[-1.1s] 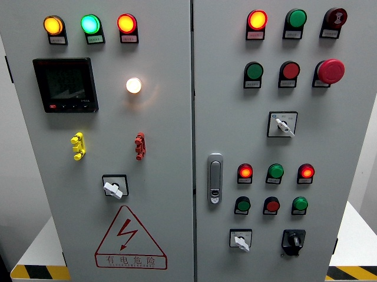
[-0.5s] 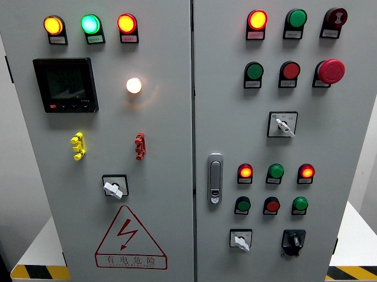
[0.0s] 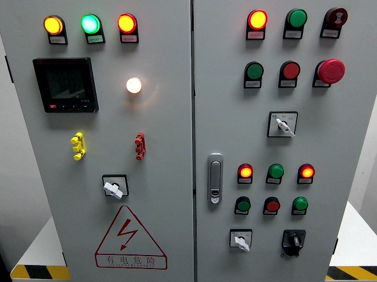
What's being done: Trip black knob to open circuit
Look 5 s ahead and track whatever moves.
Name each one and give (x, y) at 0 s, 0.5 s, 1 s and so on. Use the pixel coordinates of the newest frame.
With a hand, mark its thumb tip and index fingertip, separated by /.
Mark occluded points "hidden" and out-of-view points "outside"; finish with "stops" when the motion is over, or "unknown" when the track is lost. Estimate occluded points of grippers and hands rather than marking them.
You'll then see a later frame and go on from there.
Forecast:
five-fingered robot hand: outside outside outside outside outside outside outside outside (314, 281)/(319, 264) (307, 281)/(311, 258) (301, 278)/(305, 253)

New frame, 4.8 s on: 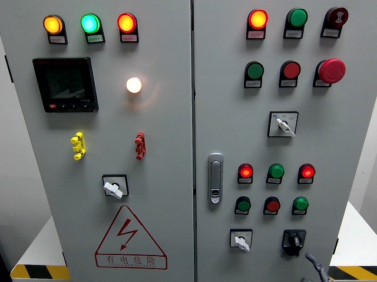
five-fingered robot hand: (303, 280)/(307, 255) (299, 274)/(302, 250) (295, 275)/(300, 251) (293, 274)/(298, 250) (289, 273)/(296, 250) (286, 273)/(294, 250) (284, 273)/(292, 251) (284, 273)/(292, 251) (286, 273)/(295, 251) (293, 276)/(298, 253) (296, 280)/(302, 262)

